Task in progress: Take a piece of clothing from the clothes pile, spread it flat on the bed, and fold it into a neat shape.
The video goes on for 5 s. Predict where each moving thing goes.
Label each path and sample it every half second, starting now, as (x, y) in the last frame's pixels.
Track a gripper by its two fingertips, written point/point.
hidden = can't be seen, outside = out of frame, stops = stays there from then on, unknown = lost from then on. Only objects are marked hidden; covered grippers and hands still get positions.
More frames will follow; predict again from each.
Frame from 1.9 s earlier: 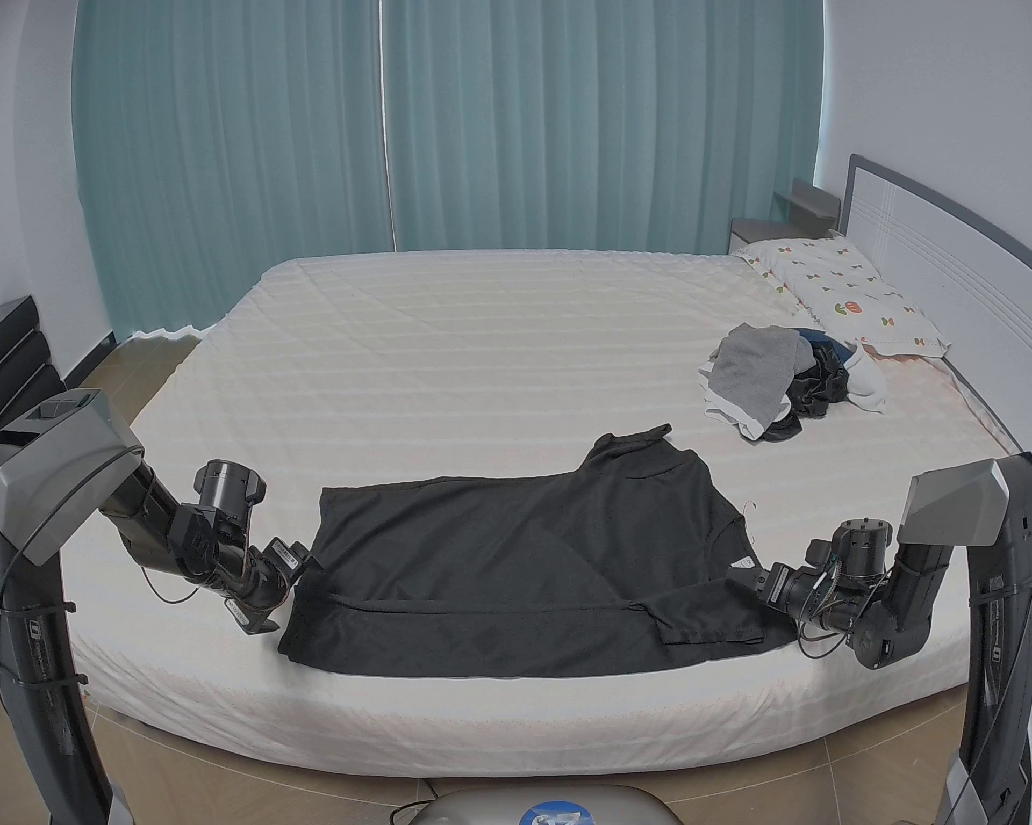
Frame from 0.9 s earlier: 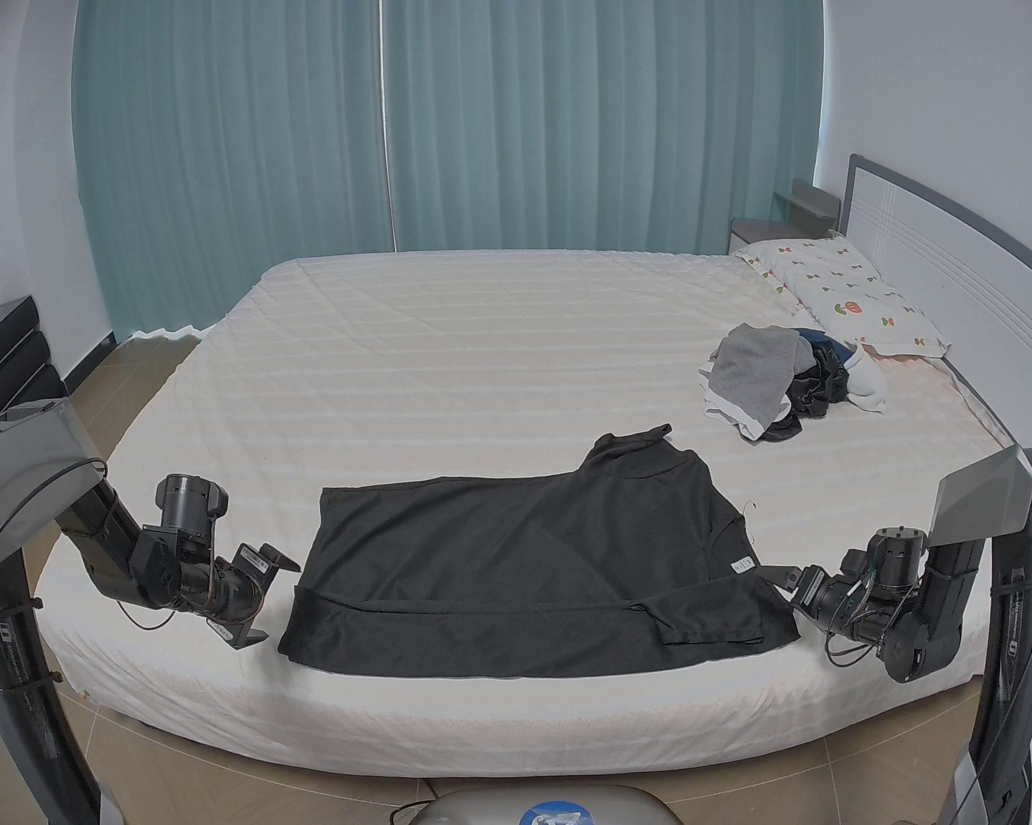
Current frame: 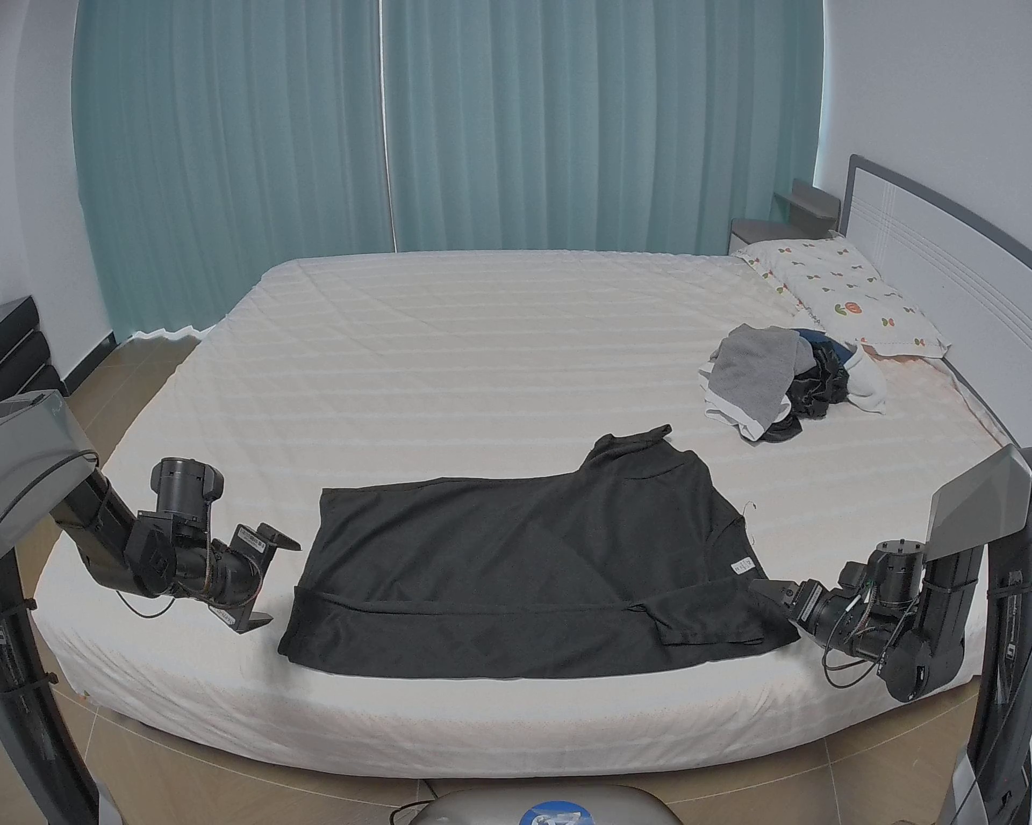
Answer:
black T-shirt: (547, 570) (547, 582) stops
robot's left gripper: (270, 614)/(297, 547) (271, 614)/(300, 549) (278, 615)/(322, 565) (286, 617)/(337, 582) (291, 617)/(337, 578) (301, 601)/(304, 599) stops
robot's right gripper: (756, 579)/(790, 609) (753, 580)/(787, 609) (748, 576)/(783, 604) (748, 578)/(783, 607) (748, 576)/(782, 604) (745, 558)/(780, 585) (730, 547)/(765, 572) (726, 566)/(763, 587) (748, 581)/(750, 582) (764, 565)/(766, 567) (757, 573)/(759, 574)

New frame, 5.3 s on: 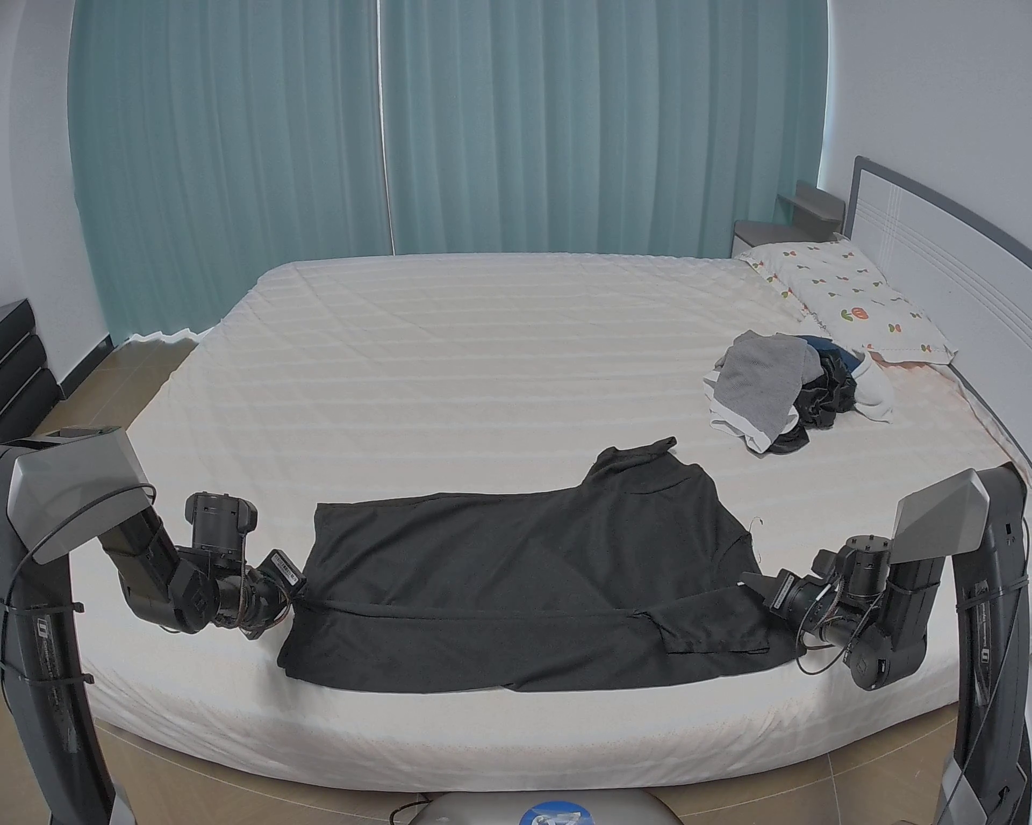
black T-shirt: (548, 585) (548, 585) (548, 590) (549, 597) (549, 604) stops
robot's left gripper: (296, 594)/(298, 592) (276, 614)/(315, 570) (265, 601)/(305, 552) (261, 568)/(299, 518) (287, 518)/(326, 471) (305, 532)/(346, 492) (320, 521)/(325, 516) (305, 509)/(308, 506) (307, 519)/(309, 516) stops
robot's right gripper: (746, 571)/(763, 581) (750, 555)/(786, 578) (770, 539)/(803, 567) (769, 543)/(802, 571) (765, 549)/(799, 577) (752, 557)/(787, 583) (753, 552)/(788, 578) (731, 517)/(770, 544) (699, 464)/(744, 487) (683, 471)/(730, 492) (711, 483)/(713, 485)

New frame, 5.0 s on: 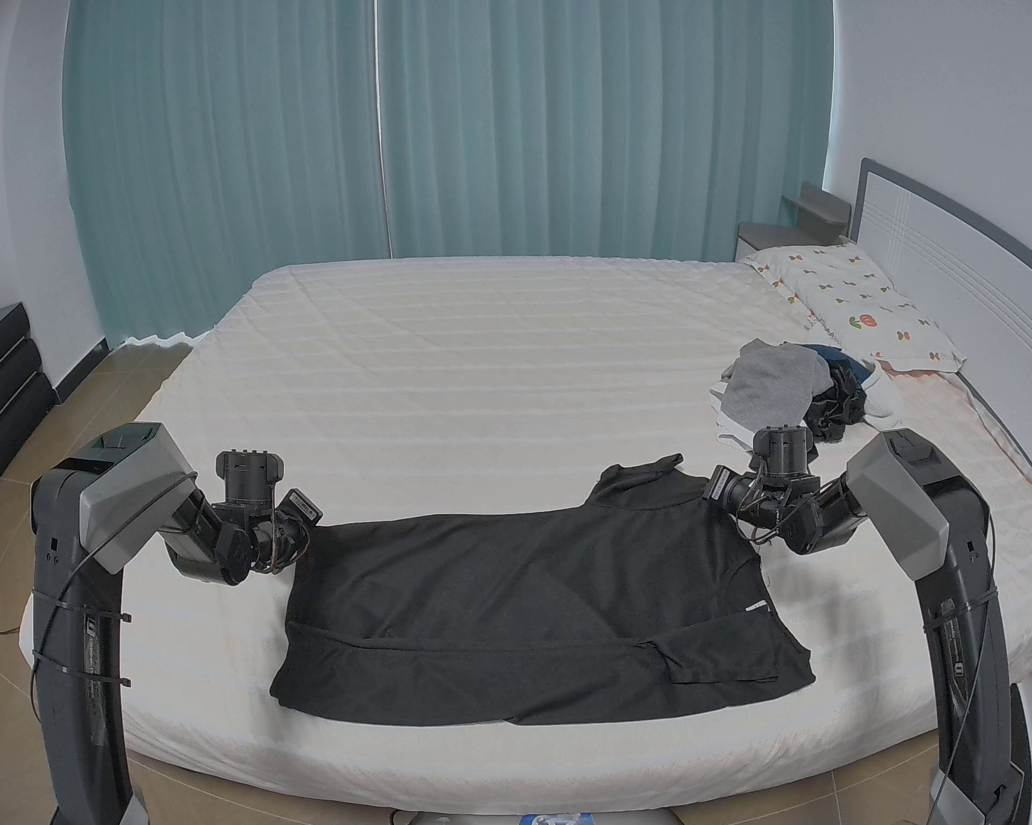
robot's left gripper: (307, 525)/(309, 522) (297, 502)/(299, 499) (291, 500)/(293, 497) (288, 504)/(290, 501) (288, 506)/(290, 503) (287, 498)/(289, 494) (284, 509)/(285, 506) (265, 500)/(267, 497) (263, 497)/(265, 494) (263, 512)/(265, 509) (261, 545)/(263, 543)
robot's right gripper: (712, 482)/(714, 484) (722, 470)/(724, 471) (733, 447)/(735, 449) (737, 460)/(739, 462) (746, 471)/(748, 473) (733, 476)/(735, 478) (741, 482)/(743, 484) (752, 463)/(754, 465) (749, 465)/(751, 467) (754, 484)/(756, 485) (769, 523)/(771, 525)

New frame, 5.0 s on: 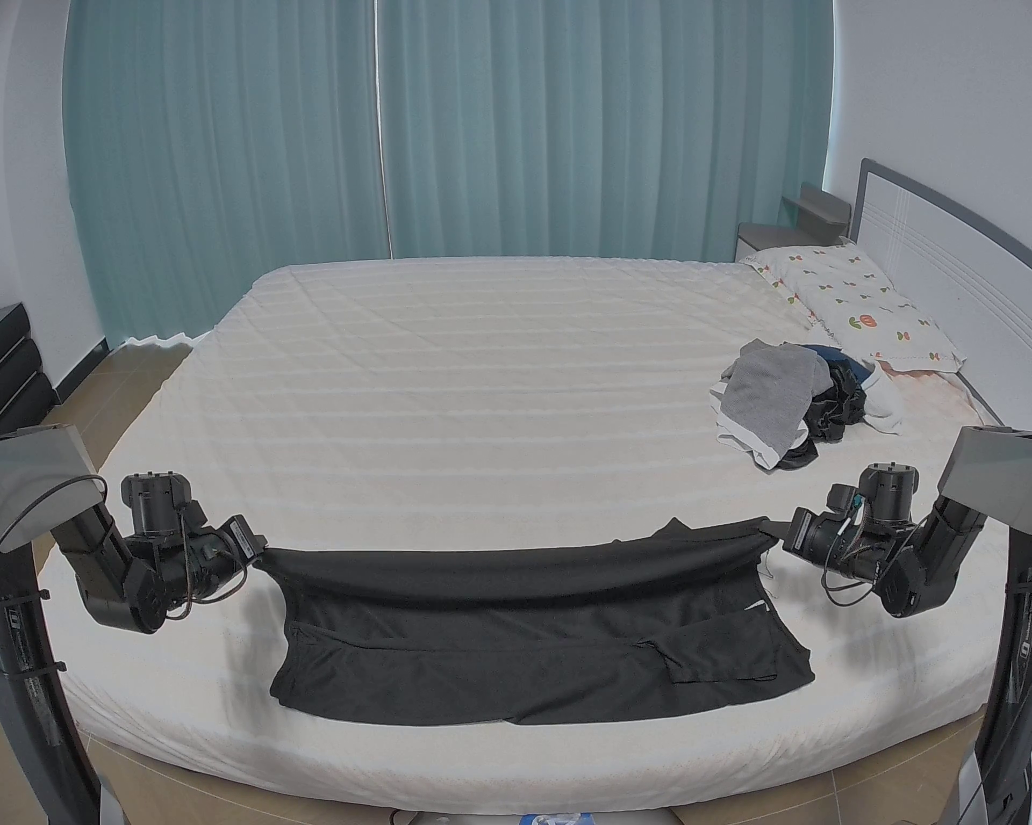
black T-shirt: (540, 627) (552, 646) (552, 648) (541, 623) (536, 614) (540, 627) (546, 638) (551, 646) stops
robot's left gripper: (261, 542)/(263, 539) (273, 604)/(276, 602) (269, 605)/(272, 604) (276, 498)/(278, 495) (282, 507)/(285, 505) (281, 531)/(284, 529) (275, 573)/(278, 571) (267, 613)/(271, 612) (267, 628)/(271, 627) (226, 616)/(280, 590) (217, 579)/(269, 546)
robot's right gripper: (768, 520)/(770, 522) (775, 584)/(777, 585) (780, 581)/(782, 582) (777, 498)/(779, 499) (760, 506)/(762, 507) (760, 533)/(763, 534) (771, 561)/(773, 562) (779, 603)/(781, 604) (783, 612)/(789, 613) (775, 585)/(819, 599) (780, 531)/(813, 565)

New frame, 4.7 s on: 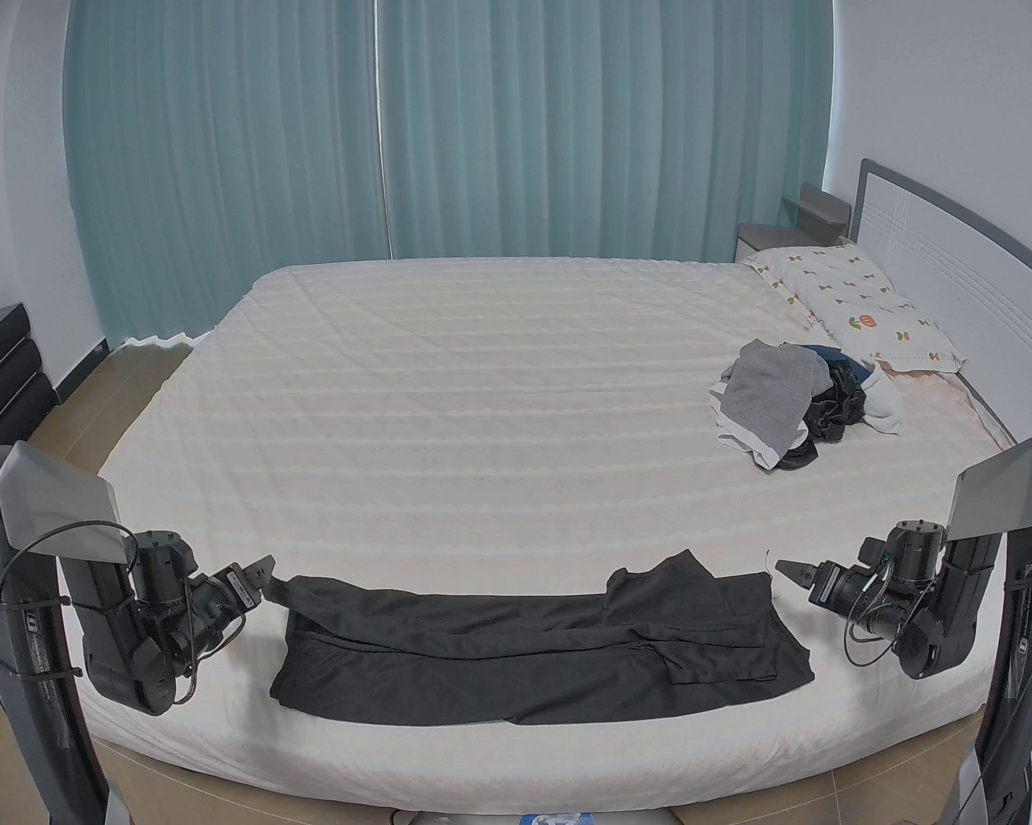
robot's left gripper: (217, 589)/(269, 560) (224, 568)/(274, 534) (274, 572)/(319, 534) (292, 588)/(330, 558) (300, 580)/(303, 578) (299, 583)/(301, 581) (299, 582)/(301, 580) (297, 582)/(300, 580) (290, 578)/(292, 576) (288, 577)/(290, 574) (268, 601)/(309, 558)
robot's right gripper: (782, 560)/(823, 578) (774, 525)/(805, 562) (755, 533)/(784, 569) (742, 529)/(772, 566) (742, 543)/(773, 580) (741, 554)/(775, 589) (727, 563)/(764, 592) (757, 566)/(759, 568) (765, 541)/(767, 543) (763, 545)/(765, 547) (751, 536)/(774, 562)

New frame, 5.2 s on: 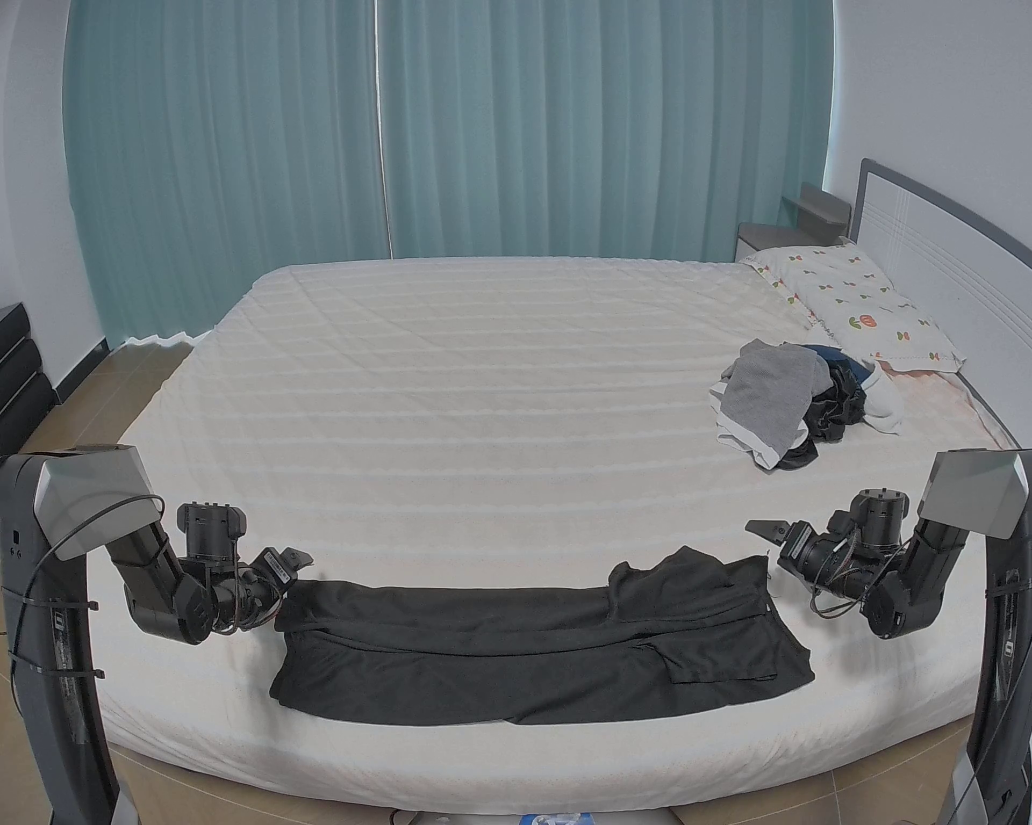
robot's left gripper: (268, 602)/(308, 560) (268, 602)/(308, 559) (268, 603)/(308, 560) (268, 603)/(308, 560) (268, 603)/(308, 560) (268, 602)/(308, 559) (251, 582)/(295, 536) (260, 639)/(312, 596) (271, 629)/(318, 584) (286, 609)/(291, 605) (280, 583)/(283, 581)
robot's right gripper: (752, 520)/(783, 556) (715, 544)/(752, 570) (723, 576)/(730, 581) (739, 579)/(741, 581) (761, 596)/(763, 597) (755, 602)/(772, 610) (749, 539)/(787, 565) (735, 555)/(776, 585) (731, 581)/(775, 613) (730, 590)/(778, 623) (713, 597)/(762, 635)

